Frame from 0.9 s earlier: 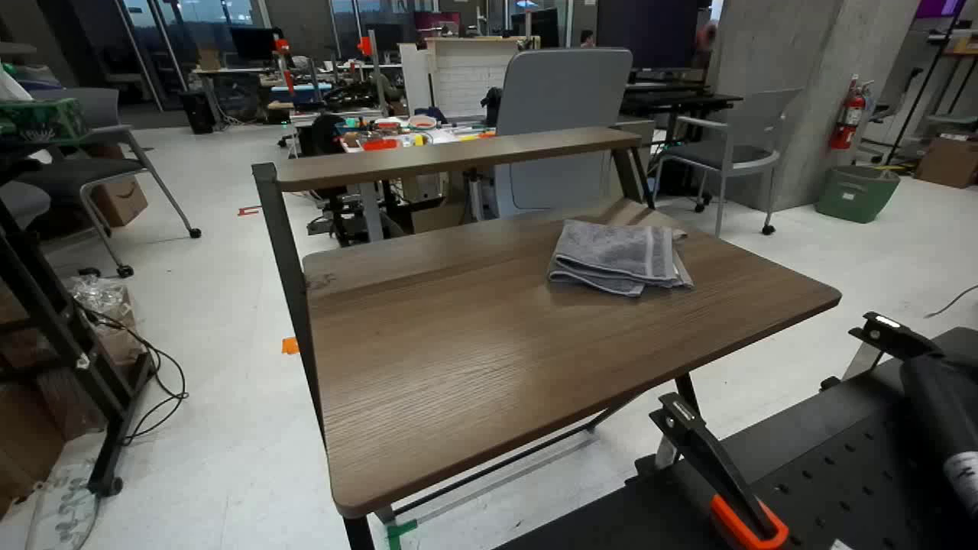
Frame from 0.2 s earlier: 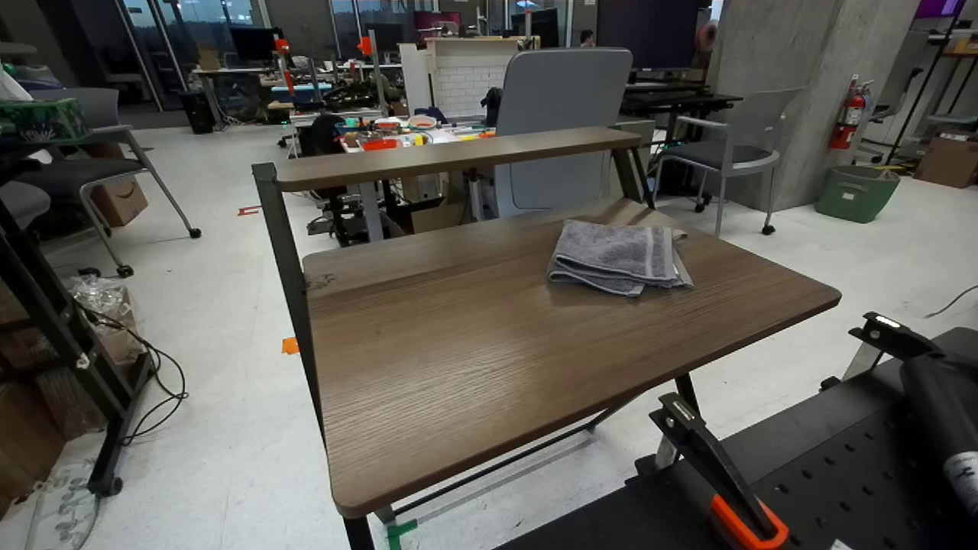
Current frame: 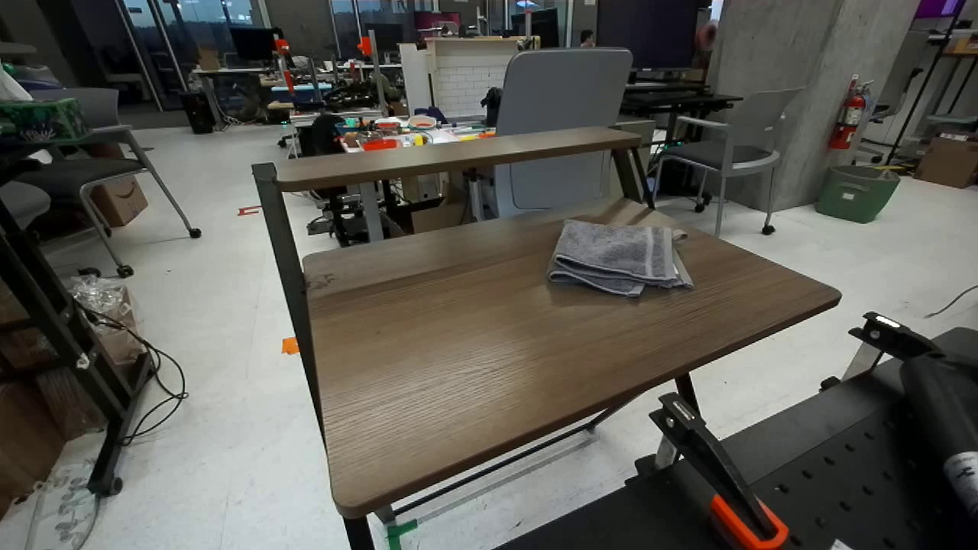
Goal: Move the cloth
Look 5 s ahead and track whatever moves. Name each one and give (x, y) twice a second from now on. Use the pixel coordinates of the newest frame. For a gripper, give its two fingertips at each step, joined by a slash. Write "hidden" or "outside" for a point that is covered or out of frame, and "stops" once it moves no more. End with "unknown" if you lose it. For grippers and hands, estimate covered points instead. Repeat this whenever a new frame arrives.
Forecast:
gripper: outside outside (927, 177)/(856, 205) (795, 246)/(727, 266) (759, 263)/(696, 281) (760, 262)/(697, 279) (760, 262)/(697, 279) (760, 262)/(697, 279) (756, 262)/(693, 280) (740, 236)/(675, 248) (696, 193)/(633, 202)

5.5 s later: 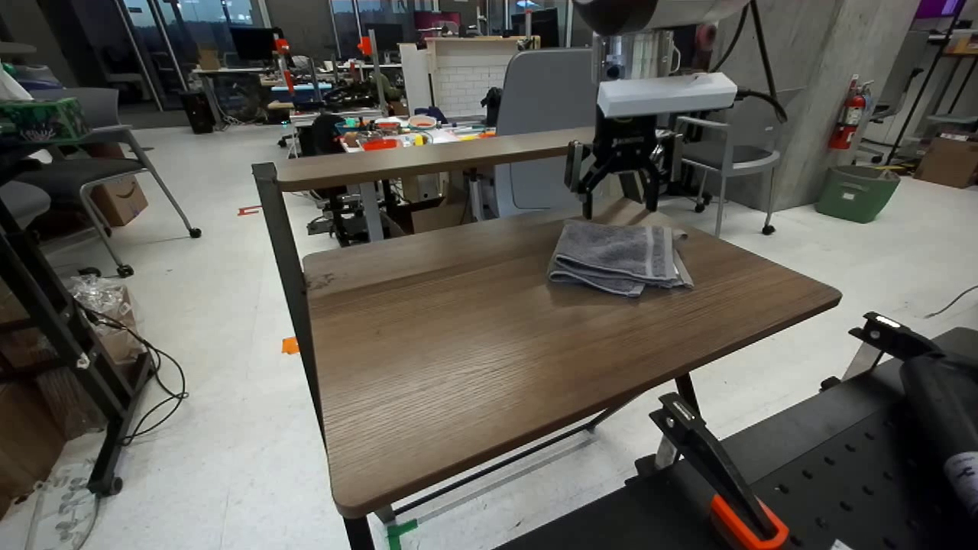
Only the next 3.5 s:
folded gray cloth: (619, 257) (618, 257) (601, 261) (540, 279) (487, 295) (480, 297) stops
gripper: (649, 209)/(591, 217) (633, 246)/(579, 255) (611, 253)/(557, 265) (556, 265)/(501, 288) (494, 273)/(438, 306) (493, 253)/(435, 284) (508, 238)/(447, 267) unknown

